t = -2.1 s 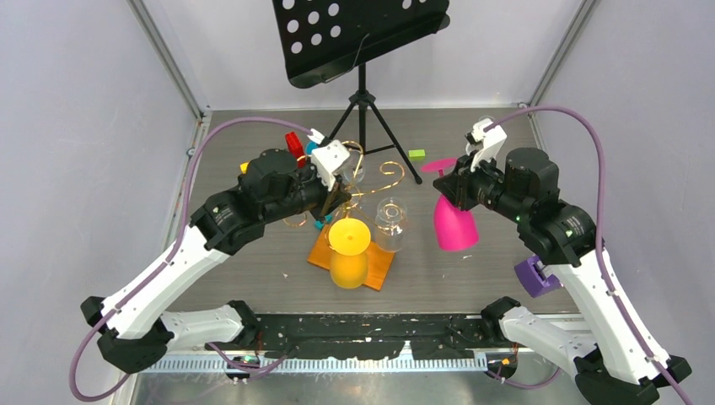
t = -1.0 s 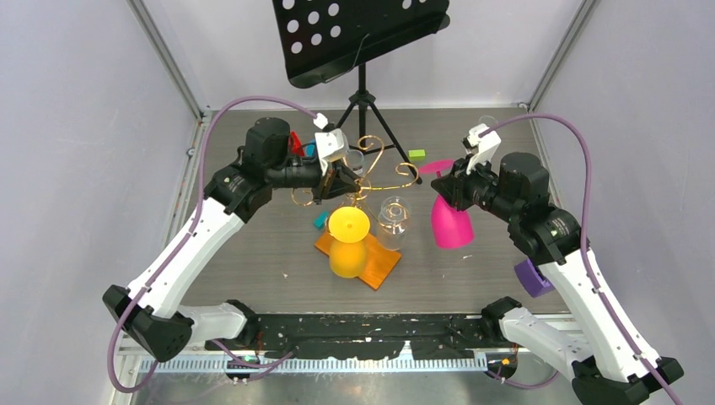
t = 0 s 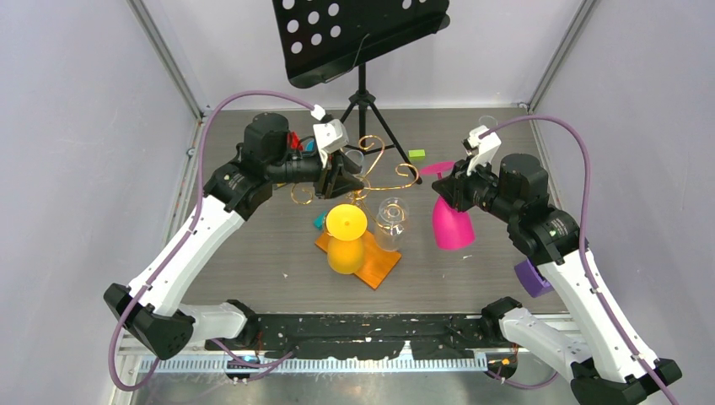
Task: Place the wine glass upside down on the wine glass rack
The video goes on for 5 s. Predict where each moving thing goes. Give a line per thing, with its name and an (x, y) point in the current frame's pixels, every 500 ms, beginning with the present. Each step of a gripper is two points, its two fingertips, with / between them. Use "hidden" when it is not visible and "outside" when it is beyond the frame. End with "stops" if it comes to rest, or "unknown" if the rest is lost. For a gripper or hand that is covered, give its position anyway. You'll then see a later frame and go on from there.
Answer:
pink wine glass: (449, 210) (448, 210) (442, 205) (432, 193) (417, 184) (405, 190) (399, 197) (398, 200) (398, 208) (400, 213) (398, 221)
yellow wine glass: (346, 239) (346, 239) (342, 238) (334, 234) (332, 235) (332, 235) (330, 234) (325, 231) (319, 227) stops
clear wine glass: (391, 224) (391, 224) (387, 225) (380, 227) (379, 228) (378, 228) (377, 230) (371, 231) (362, 236) (359, 238) (353, 241)
robot's right gripper: (436, 184)/(439, 182) (437, 183)/(439, 182) (433, 182)/(436, 180) (424, 171)/(426, 169) (408, 166)/(409, 163) (396, 175)/(396, 172) (387, 185)/(387, 182) (385, 189)/(385, 186) (385, 200)/(384, 197) (388, 205)/(387, 202) (383, 216)/(382, 213)

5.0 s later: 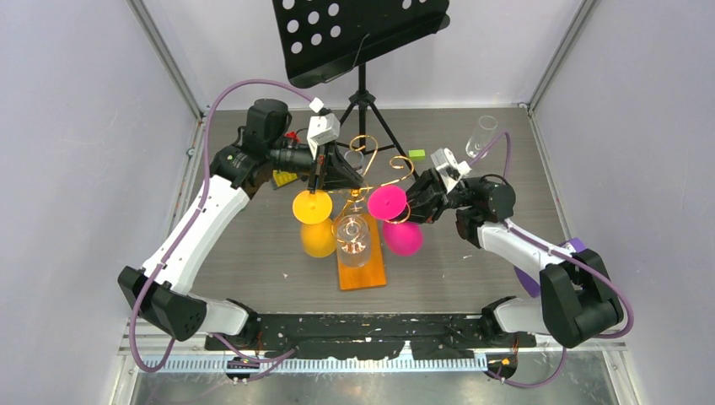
pink wine glass: (398, 220) (400, 225) (404, 231) (410, 232) (412, 220) (411, 212) (408, 210) (407, 208) (420, 206) stops
gold wire rack with orange base: (360, 211) (360, 211) (361, 211) (363, 211) (364, 210) (366, 209) (367, 208) stops
yellow wine glass: (316, 224) (316, 224) (318, 223) (321, 223) (323, 223) (325, 224) (328, 224) (331, 224) (342, 220) stops
clear wine glass: (353, 241) (353, 241) (356, 241) (359, 239) (363, 236) (367, 234) (370, 234) (373, 232) (383, 229) stops
robot's left gripper: (361, 183)/(361, 184) (362, 183)/(362, 184) (364, 183)/(364, 184) (364, 181)/(364, 182) (364, 180)/(364, 181) (364, 177)/(364, 178) (364, 177)/(364, 178) (365, 170)/(365, 178) (357, 146)/(365, 174) (353, 142)/(362, 172) (339, 138)/(354, 168)
robot's right gripper: (383, 216)/(382, 213) (386, 221)/(385, 217) (392, 224)/(391, 221) (400, 223)/(399, 220) (401, 211)/(401, 207) (403, 194)/(404, 191) (395, 202)/(397, 192) (399, 210)/(408, 182) (405, 205)/(421, 177) (419, 200)/(441, 176) (442, 192)/(470, 181)

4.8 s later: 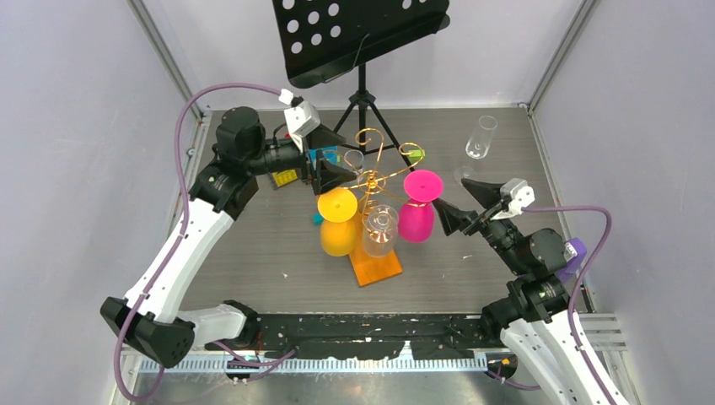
robot's left gripper: (345, 143)/(357, 174) (333, 132)/(352, 159) (322, 129)/(346, 148) (307, 133)/(336, 150) (305, 138)/(334, 153) (301, 140)/(331, 155) (302, 140)/(332, 155) (302, 140)/(331, 155) (301, 140)/(331, 156) (302, 141)/(332, 156) (295, 137)/(328, 150)
robot's right gripper: (434, 196)/(461, 178) (461, 192)/(492, 189) (516, 178)/(548, 195) (507, 150)/(536, 171) (507, 109)/(529, 127) (495, 112)/(508, 121) (490, 120)/(501, 125) (491, 120)/(499, 123) (487, 122)/(490, 123) (490, 125)/(491, 126) (496, 117)/(498, 117)

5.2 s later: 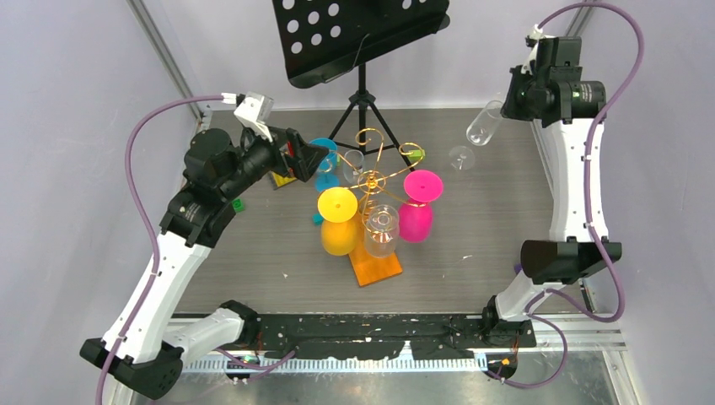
clear champagne flute: (478, 133) (486, 114) (484, 107) (469, 113) (455, 118) (451, 121) (444, 124) (433, 124) (421, 124) (408, 172) (394, 223)
robot's left gripper: (296, 134)/(328, 147) (335, 122)/(363, 158) (381, 108)/(403, 155) (403, 109)/(420, 153) (405, 97)/(421, 129) (409, 112)/(414, 121) (410, 116)/(411, 118) (402, 111)/(403, 113) (383, 108)/(384, 110) (362, 154)/(362, 156) (370, 178)/(369, 178)
robot's right gripper: (503, 111)/(505, 111) (520, 94)/(522, 95) (527, 89)/(529, 89) (511, 92)/(513, 92) (503, 100)/(504, 99) (503, 105)/(505, 104) (493, 110)/(494, 109) (489, 139)/(498, 123) (514, 140)/(532, 124) (485, 135)/(500, 122) (412, 171)/(419, 162)

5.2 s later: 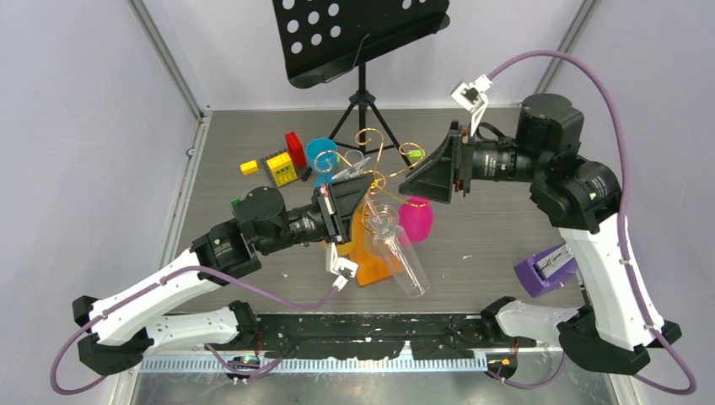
clear champagne flute: (390, 239) (398, 244) (406, 239) (410, 238) (428, 214) (449, 192) (473, 183) (474, 189) stops
robot's left gripper: (371, 178)/(370, 179) (382, 183)/(381, 183) (391, 178)/(391, 178) (396, 178)/(395, 178) (380, 156)/(382, 169) (295, 69)/(341, 120) (339, 129)/(357, 164) (360, 149)/(368, 177) (370, 157)/(374, 175) (371, 167)/(374, 181) (372, 170)/(375, 184)
robot's right gripper: (400, 187)/(406, 176) (396, 208)/(401, 197) (392, 216)/(396, 209) (392, 219)/(393, 217) (393, 210)/(394, 209) (446, 167)/(447, 166) (470, 162)/(472, 161) (473, 170)/(475, 170) stops

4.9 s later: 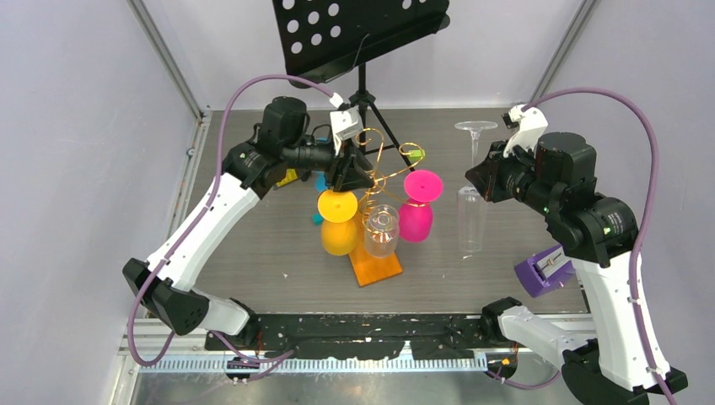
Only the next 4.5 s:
clear champagne flute: (473, 192) (472, 188) (470, 183) (469, 178) (461, 146) (441, 131) (416, 137) (398, 148) (400, 156) (400, 159)
robot's right gripper: (471, 173)/(472, 172) (470, 172)/(472, 172) (469, 173)/(471, 173) (466, 168)/(468, 167) (465, 133)/(466, 132) (438, 134)/(439, 132) (405, 141)/(405, 140) (395, 155)/(395, 153) (398, 165)/(398, 164) (400, 170)/(399, 169)

